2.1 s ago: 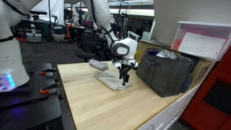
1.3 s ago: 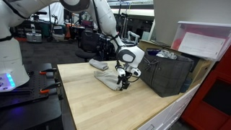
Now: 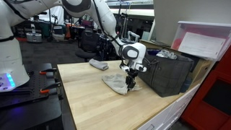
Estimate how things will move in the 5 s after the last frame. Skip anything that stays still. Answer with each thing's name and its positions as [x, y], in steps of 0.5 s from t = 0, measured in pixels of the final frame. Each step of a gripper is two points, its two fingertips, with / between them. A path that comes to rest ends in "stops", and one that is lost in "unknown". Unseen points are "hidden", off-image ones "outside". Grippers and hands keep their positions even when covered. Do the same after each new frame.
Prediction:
light beige cloth: [120, 83] [121, 83] [119, 81] [117, 79] [116, 79] stops
gripper: [128, 91]/[127, 90] [128, 86]/[128, 86] [123, 79]/[123, 79] [118, 76]/[117, 76] [113, 74]/[112, 74] [114, 74]/[111, 72] [118, 70]/[115, 66] [114, 74]/[114, 70] [112, 79]/[114, 75] [111, 83]/[114, 80] [111, 83]/[114, 79]

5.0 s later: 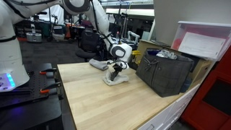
light beige cloth: [115, 78] [115, 76] [116, 73] [116, 70] stops
gripper: [111, 83]/[114, 79] [112, 78]/[113, 75] [115, 74]/[114, 71] [116, 72]/[114, 69] [116, 68]/[112, 66] [122, 69]/[118, 67] [122, 74]/[118, 71] [119, 76]/[114, 73] [118, 74]/[114, 70] [112, 69]/[109, 64] [110, 62]/[106, 56]

